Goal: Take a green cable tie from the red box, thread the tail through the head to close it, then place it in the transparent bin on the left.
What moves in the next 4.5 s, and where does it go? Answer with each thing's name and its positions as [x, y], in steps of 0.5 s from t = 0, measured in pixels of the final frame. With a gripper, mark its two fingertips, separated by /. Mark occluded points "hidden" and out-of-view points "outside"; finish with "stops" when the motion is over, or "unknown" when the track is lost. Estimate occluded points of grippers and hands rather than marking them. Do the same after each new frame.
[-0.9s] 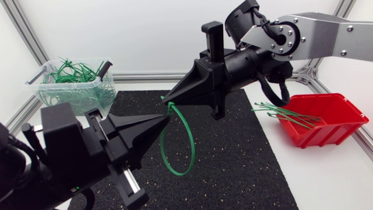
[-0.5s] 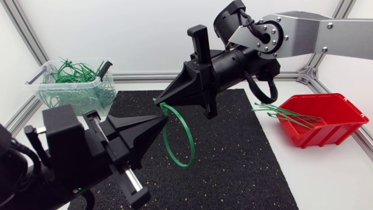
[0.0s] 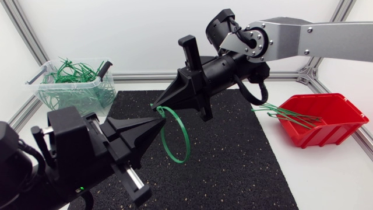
green cable tie: [173, 132] [173, 134] [174, 142] [129, 111] [59, 67] [63, 71] [66, 75] [68, 77] stops
robot's left gripper: [168, 123]/[168, 123] [168, 125]/[168, 125] [168, 128]/[168, 128] [122, 101]/[122, 101] [49, 58]/[50, 58] [40, 26]/[40, 26] [53, 44]/[68, 45] [34, 45]/[65, 49] [24, 70]/[61, 72] [25, 100]/[62, 101]
robot's right gripper: [150, 109]/[150, 109] [150, 111]/[150, 111] [174, 114]/[190, 124] [231, 90]/[257, 90] [296, 74]/[330, 71] [324, 79]/[364, 75] [325, 88]/[365, 83] [324, 94]/[365, 89] [321, 104]/[362, 100] [302, 119]/[339, 117]

